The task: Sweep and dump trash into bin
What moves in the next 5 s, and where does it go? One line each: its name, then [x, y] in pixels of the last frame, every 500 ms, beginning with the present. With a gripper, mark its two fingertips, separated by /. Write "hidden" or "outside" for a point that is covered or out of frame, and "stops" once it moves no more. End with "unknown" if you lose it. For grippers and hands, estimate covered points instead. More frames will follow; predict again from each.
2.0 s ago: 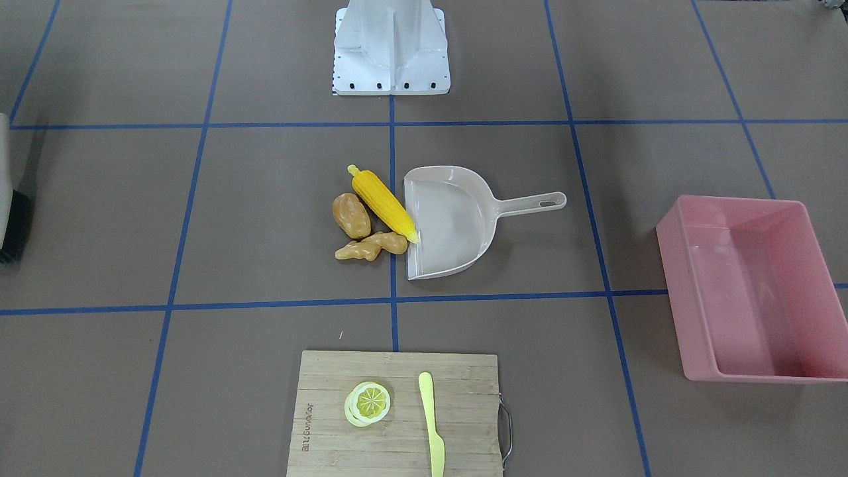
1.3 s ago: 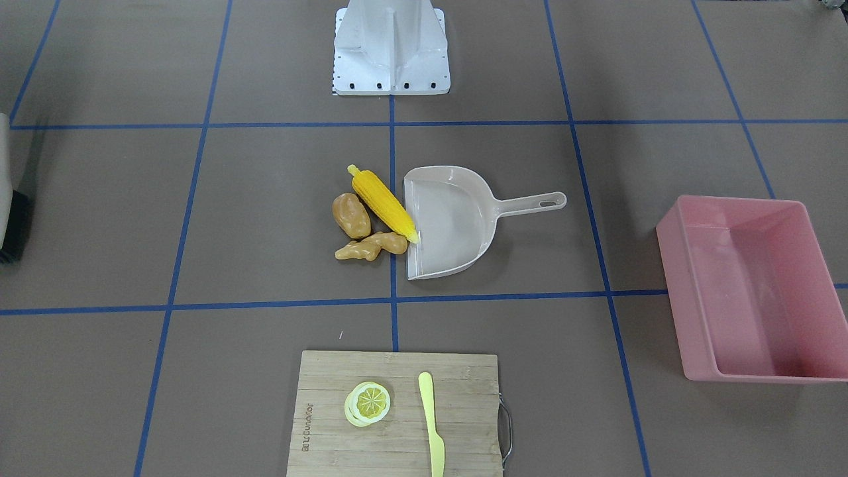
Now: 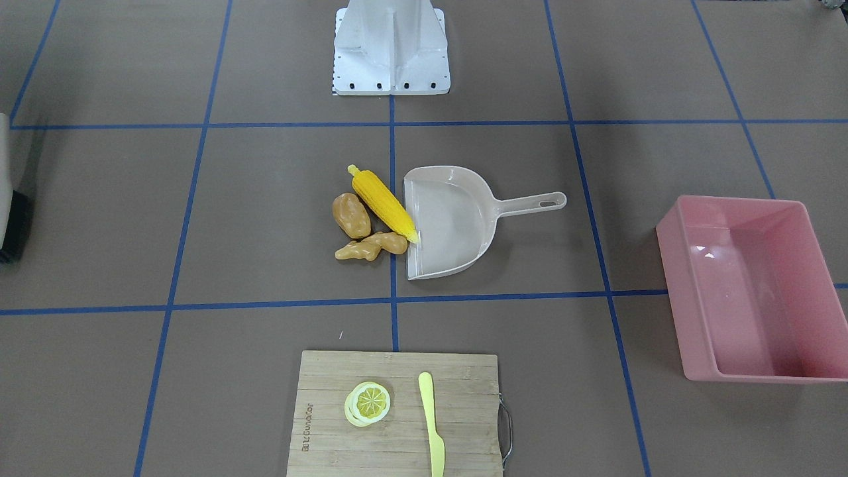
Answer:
white brush with black bristles: [5, 200] [5, 200] [5, 200] [5, 200] [5, 200] [5, 200] [4, 200] [4, 200] [3, 200] [1, 201] [54, 194]
robot's left gripper: outside outside/[839, 158] [810, 221]/[754, 195] [684, 246]/[637, 206] [625, 241]/[586, 198] [612, 232]/[574, 188] [591, 221]/[558, 176] [580, 218]/[552, 173] [557, 210]/[537, 167] [540, 214]/[526, 173] [532, 216]/[520, 176]
robot's right gripper: outside outside outside outside outside outside outside [15, 136]/outside [18, 140]/outside [12, 144]/outside [33, 137]/[18, 138]

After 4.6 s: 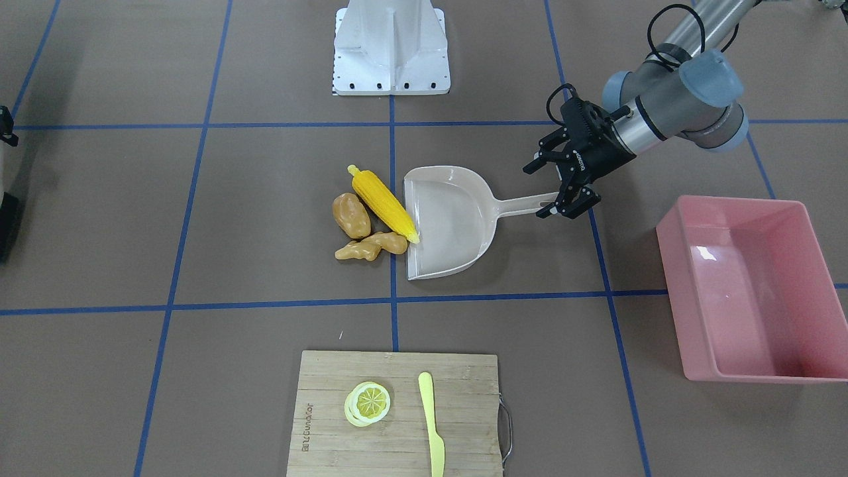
white brush with black bristles: [0, 201] [69, 192] [139, 182] [208, 173] [252, 171] [294, 170] [334, 169] [368, 171] [402, 173] [396, 185] [366, 203]
yellow corn cob: [383, 203] [383, 203] [383, 203] [383, 203] [383, 203] [384, 203] [386, 202] [401, 195] [416, 188] stops
brown potato: [351, 215] [351, 215] [351, 215] [351, 215] [353, 215] [356, 215] [362, 215] [396, 221] [431, 227] [444, 229] [444, 229]
robot's left gripper: [538, 215]/[525, 175] [531, 218]/[519, 178] [522, 228]/[508, 189] [507, 227]/[495, 188] [504, 227]/[491, 189] [501, 228]/[489, 190] stops
robot's right gripper: [12, 144]/outside [43, 132]/[29, 134] [132, 118]/[119, 120] [220, 113]/[207, 113] [287, 108]/[274, 109] [325, 113]/[312, 114] [353, 114]/[340, 115] [381, 117]/[368, 118] [412, 115]/[399, 116] [427, 110]/[413, 111] [405, 111]/[391, 112]

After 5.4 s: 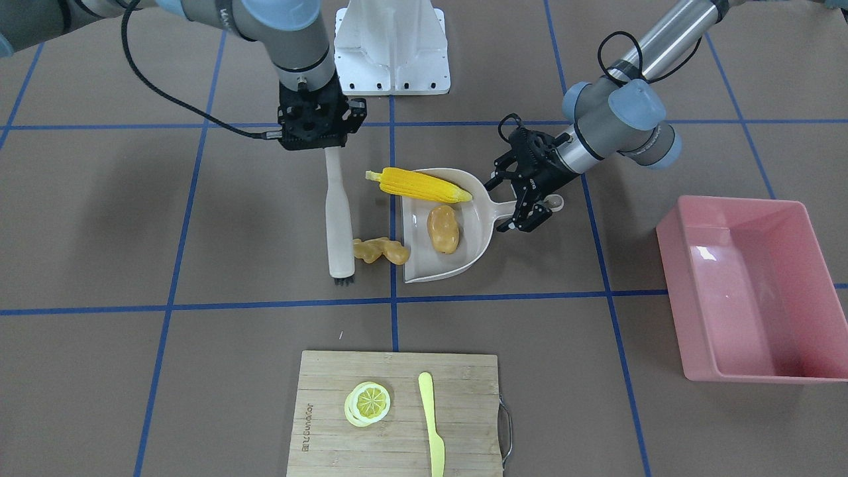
white brush with black bristles: [339, 220] [327, 238] [330, 244] [365, 226] [400, 207] [386, 206] [330, 220] [254, 231] [131, 236] [58, 228] [29, 211]
brown potato: [444, 229] [444, 229] [446, 228] [452, 226] [458, 224] [461, 223] [461, 223] [461, 223] [459, 224] [457, 222] [454, 214]
ginger root: [374, 249] [374, 249] [381, 248] [405, 245] [429, 241] [440, 240] [440, 240] [440, 241] [440, 244] [438, 244] [433, 235]
robot's right gripper: [339, 148]/[324, 150] [304, 183]/[289, 185] [322, 182]/[308, 185] [363, 162]/[350, 164] [398, 144]/[384, 146] [411, 133]/[398, 136] [382, 127]/[367, 130] [248, 163]/[231, 164] [128, 166]/[110, 167] [71, 154]/[54, 154] [44, 139]/[27, 139]

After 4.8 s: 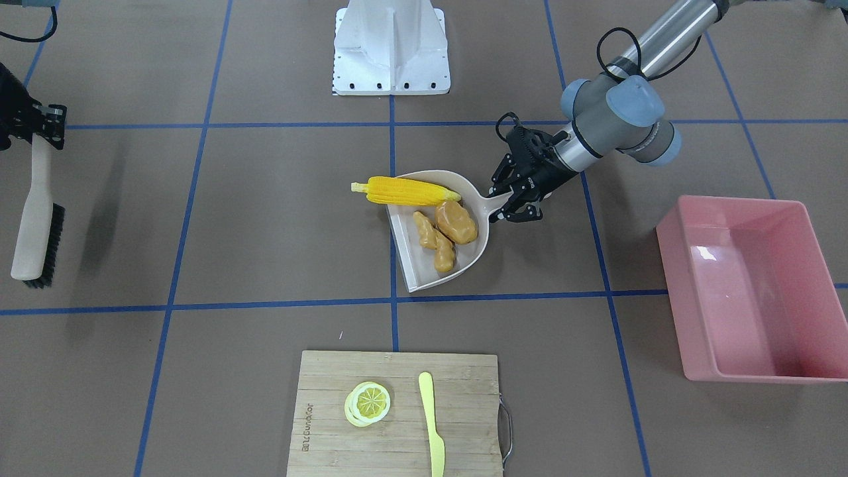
white dustpan: [448, 227] [444, 211] [452, 222] [462, 237] [488, 259] [524, 284] [602, 299] [660, 290] [703, 265] [720, 253] [720, 250]
white brush with black bristles: [37, 220] [21, 202] [14, 200] [10, 200] [9, 200] [11, 200] [15, 195] stops
yellow corn cob: [407, 192] [402, 174] [405, 187] [409, 205] [428, 233] [454, 267] [545, 303] [634, 327] [722, 343] [755, 351] [755, 355]
brown potato: [456, 221] [452, 207] [462, 216] [473, 228] [497, 246] [528, 267] [603, 279] hidden hidden hidden hidden
ginger root: [436, 242] [430, 228] [439, 238] [450, 251] [479, 274] [517, 301] [608, 319] hidden hidden hidden hidden
robot's left gripper: [488, 222]/[483, 208] [484, 210]/[479, 196] [498, 209]/[492, 196] [510, 226]/[501, 213] [516, 222]/[504, 208] [557, 248]/[541, 237] [613, 263]/[593, 255] [682, 222]/[668, 218] [687, 206]/[685, 207] [684, 203]/[693, 207] [686, 202]/[693, 205]
robot's right gripper: [56, 147]/[39, 147] [36, 135]/[20, 135] [25, 139]/[10, 140] [22, 138]/[8, 139] [21, 138]/[7, 139] [22, 139]/[6, 140] [30, 132]/outside [11, 132]/outside outside outside outside

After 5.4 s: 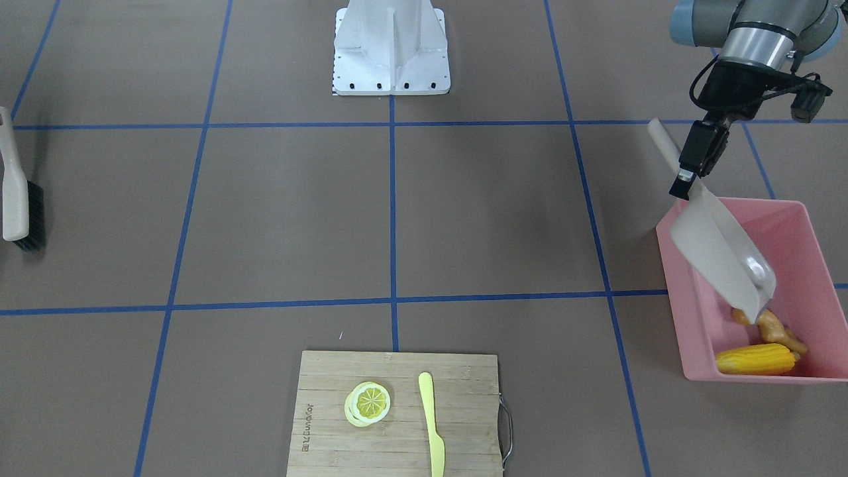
white dustpan: [721, 246] [674, 236] [628, 225] [579, 220] [528, 219] [476, 219] [467, 213] [459, 207] stops
robot's left gripper: [682, 198]/[677, 197] [662, 191]/[648, 184] [648, 188]/[628, 177] [618, 204]/[601, 193] [560, 211]/[549, 198] [524, 215]/[519, 202] [511, 206]/[508, 192] [500, 201]/[497, 187] [495, 203]/[492, 188] [496, 205]/[494, 191] [500, 212]/[497, 186]

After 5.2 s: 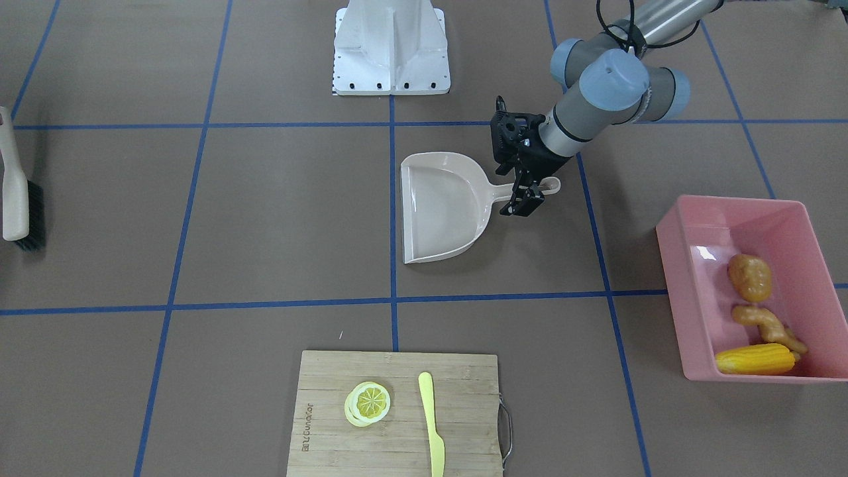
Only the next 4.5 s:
robot's left gripper: [504, 213]/[500, 177] [551, 211]/[539, 172] [678, 236]/[644, 197] outside/[811, 190] outside outside outside stops

